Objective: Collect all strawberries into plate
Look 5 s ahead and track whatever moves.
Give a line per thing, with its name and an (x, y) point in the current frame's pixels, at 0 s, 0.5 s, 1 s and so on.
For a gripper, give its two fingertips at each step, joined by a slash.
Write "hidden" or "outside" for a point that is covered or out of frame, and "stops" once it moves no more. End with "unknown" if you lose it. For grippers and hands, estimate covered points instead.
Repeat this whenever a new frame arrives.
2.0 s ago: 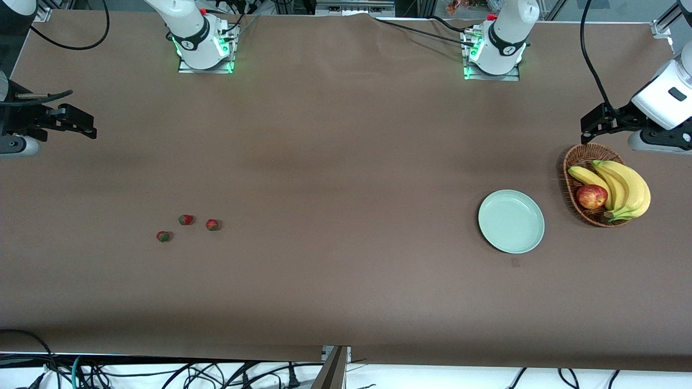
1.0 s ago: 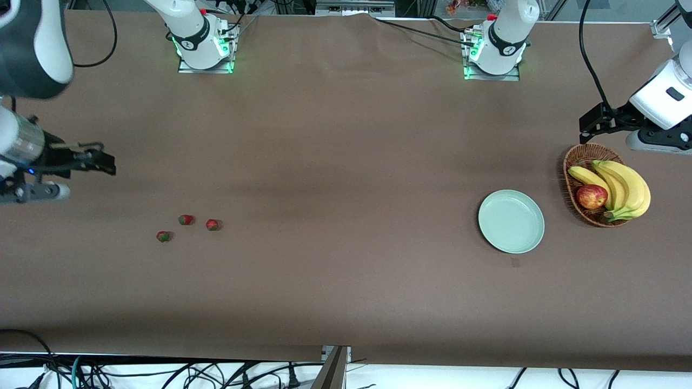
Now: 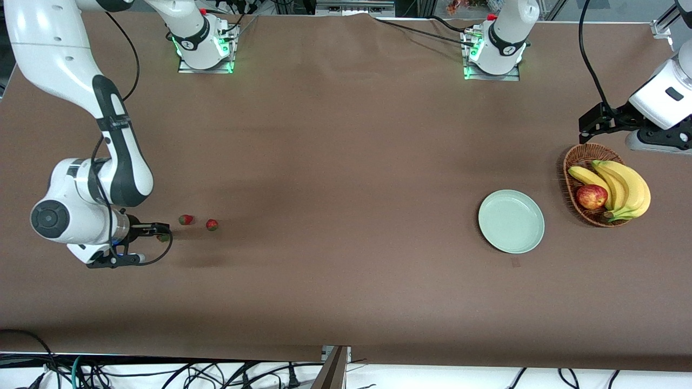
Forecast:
strawberry with green leaves: (163, 236) (163, 236) (163, 236) (163, 236) hidden hidden hidden hidden hidden hidden (411, 184)
robot's left gripper: (582, 140)/(629, 145) (582, 140)/(628, 145) (582, 140)/(628, 145) (582, 140)/(628, 145) (581, 140)/(628, 145) (581, 140)/(628, 145) (582, 140)/(628, 145) (582, 140)/(628, 145) (582, 140)/(628, 145) (582, 140)/(628, 145) (557, 138)/(599, 145)
robot's right gripper: (134, 234)/(164, 232) (142, 238)/(170, 236) (151, 238)/(166, 237) (154, 239)/(163, 238) (179, 245)/(190, 244) (288, 218)/(298, 220) (375, 190)/(384, 191) (406, 180)/(414, 181) (409, 183)/(418, 184) (389, 190)/(417, 193) (310, 223)/(341, 225)

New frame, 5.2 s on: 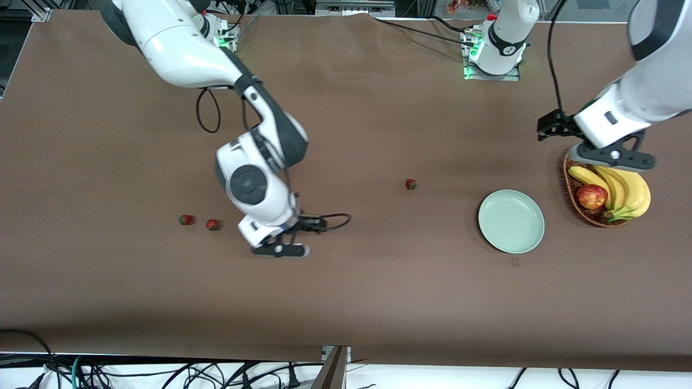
robot's left gripper: (541, 137)/(581, 145) (480, 149)/(514, 155) (425, 178)/(457, 178) (408, 184)/(436, 184) (401, 184)/(428, 184) (399, 185)/(415, 185) (404, 185)/(413, 185) (438, 176)/(448, 176) (504, 192)/(513, 195) (506, 206)/(516, 212) (501, 203)/(525, 217)
robot's right gripper: (286, 230)/(318, 231) (217, 239)/(248, 240) (169, 232)/(200, 233) (154, 218)/(184, 219) (162, 220)/(190, 221) (165, 220)/(193, 221) (174, 220)/(191, 220) (178, 220)/(188, 220) (192, 228)/(202, 228) (257, 217)/(267, 218) (326, 205)/(336, 206)

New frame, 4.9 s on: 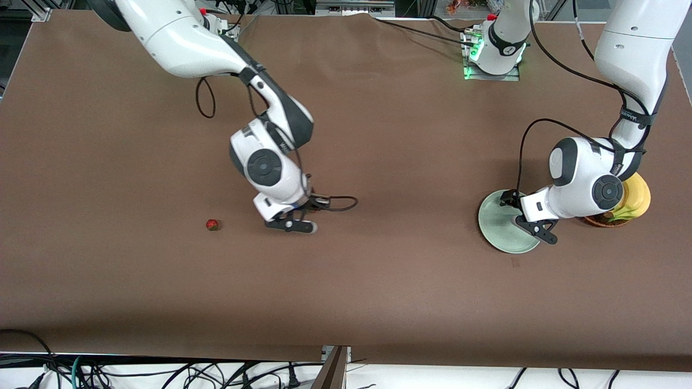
red strawberry: hidden hidden (406, 194) (411, 195) (415, 199) (418, 202) (418, 202) hidden hidden hidden hidden
robot's left gripper: (502, 204)/(523, 216) (501, 199)/(525, 214) (501, 199)/(525, 214) (502, 199)/(525, 214) (501, 198)/(525, 212) (443, 192)/(472, 194) (406, 201)/(433, 194) (402, 202)/(429, 195) (411, 202)/(420, 199) (429, 198)/(439, 196) (476, 201)/(487, 201)
robot's right gripper: (306, 207)/(316, 209) (371, 200)/(381, 202) (399, 195)/(408, 195) (398, 194)/(416, 195) (363, 213)/(392, 215) (291, 240)/(321, 243) (219, 250)/(249, 248) (198, 241)/(228, 237) (192, 227)/(221, 223) (196, 226)/(223, 221) (206, 225)/(216, 223)

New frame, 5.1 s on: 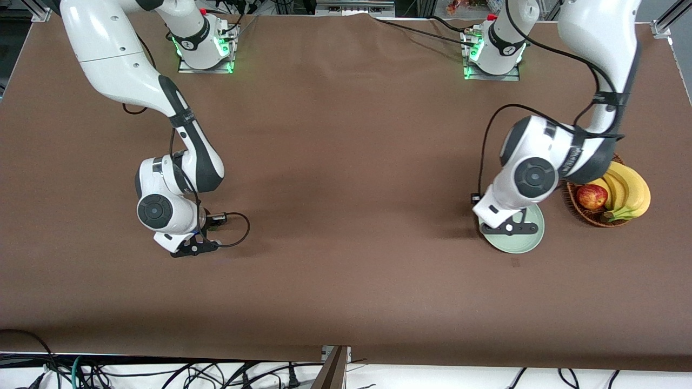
robot's left gripper: (484, 203)/(495, 203) (509, 208)/(519, 211) (498, 220)/(507, 226) (494, 219)/(512, 231) (496, 214)/(521, 231) (499, 206)/(526, 223) (490, 203)/(518, 213) (481, 202)/(511, 210) (472, 201)/(501, 205) (433, 201)/(461, 194) (402, 194)/(426, 182)
robot's right gripper: (206, 225)/(216, 223) (227, 226)/(237, 225) (281, 221)/(291, 221) (326, 213)/(336, 213) (357, 207)/(367, 208) (390, 197)/(399, 198) (404, 189)/(413, 189) (405, 186)/(423, 186) (384, 200)/(412, 202) (310, 227)/(341, 229) (232, 235)/(265, 235)

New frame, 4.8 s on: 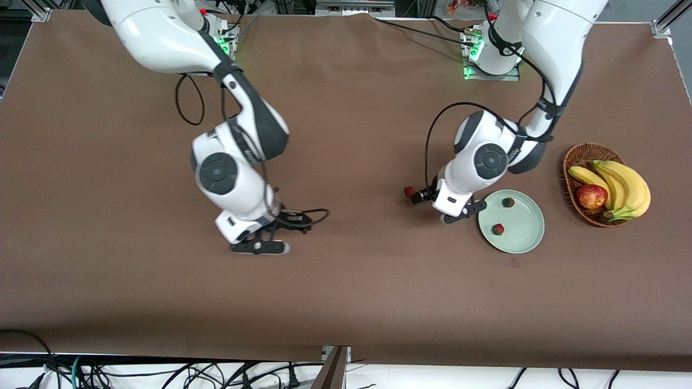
red strawberry: (410, 191) hidden hidden hidden hidden hidden hidden hidden hidden hidden (524, 233)
robot's left gripper: (415, 199)/(440, 189) (397, 193)/(420, 182) (400, 194)/(419, 185) (406, 193)/(414, 190) (445, 187)/(455, 184) (489, 196)/(500, 195) (514, 213)/(524, 216) (524, 227)/(533, 233) (512, 225)/(532, 239) (535, 215)/(566, 233) (580, 186)/(620, 202)
robot's right gripper: (269, 231)/(301, 232) (190, 230)/(224, 227) (122, 195)/(161, 192) (74, 168)/(116, 168) (47, 147)/(92, 150) (53, 144)/(97, 145) stops

